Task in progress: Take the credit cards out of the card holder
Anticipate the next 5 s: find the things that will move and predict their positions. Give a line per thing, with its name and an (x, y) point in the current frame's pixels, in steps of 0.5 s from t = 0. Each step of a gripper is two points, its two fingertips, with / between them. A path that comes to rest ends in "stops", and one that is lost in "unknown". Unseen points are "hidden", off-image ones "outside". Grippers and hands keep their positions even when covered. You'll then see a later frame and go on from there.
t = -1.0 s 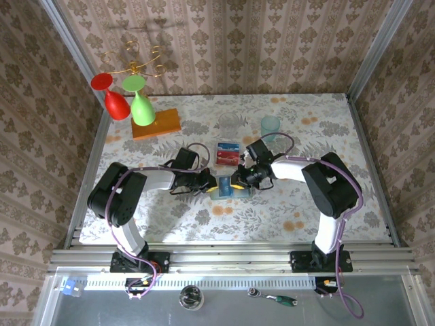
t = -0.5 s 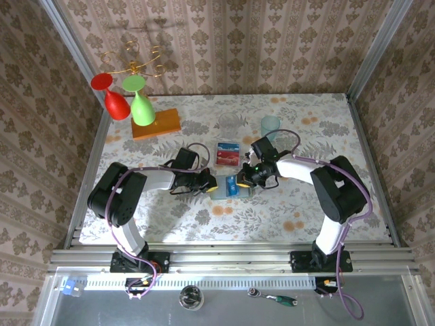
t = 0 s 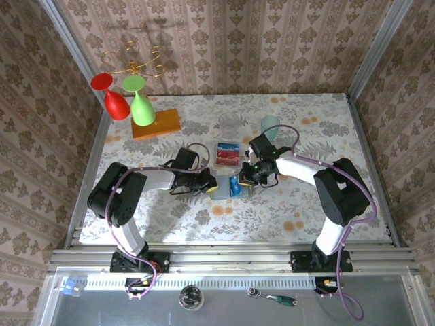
blue credit card: (235, 185) (236, 186) (236, 186) (237, 185) (238, 184) (239, 178) (238, 169) (234, 159) (231, 149) (229, 144) (229, 146)
robot's left gripper: (217, 186)/(217, 186) (217, 186)/(217, 186) (218, 186)/(218, 186) (221, 186)/(221, 186) (221, 186)/(221, 185) (218, 185)/(218, 185) (216, 183)/(217, 182) (211, 180)/(212, 179) (202, 180)/(204, 179) (200, 181)/(202, 180) (198, 181)/(200, 179)
robot's right gripper: (240, 182)/(241, 182) (236, 182)/(238, 182) (236, 184)/(237, 185) (236, 184)/(237, 184) (236, 181)/(237, 181) (238, 176)/(240, 176) (240, 162)/(241, 161) (237, 155)/(237, 154) (230, 139)/(231, 138) (230, 142)/(231, 140) (233, 142)/(234, 139)

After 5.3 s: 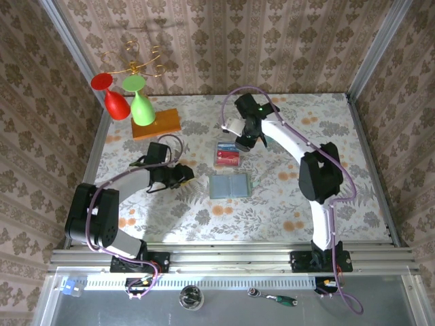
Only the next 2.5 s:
robot's left gripper: (189, 180)/(194, 177) (157, 180)/(175, 170) (125, 171)/(146, 162) (124, 168)/(147, 164) (128, 157)/(151, 156) (131, 154)/(155, 153)
robot's right gripper: (241, 146)/(245, 139) (264, 154)/(283, 140) (286, 152)/(310, 147) (293, 153)/(317, 154) (291, 151)/(315, 152) (290, 151)/(314, 151)

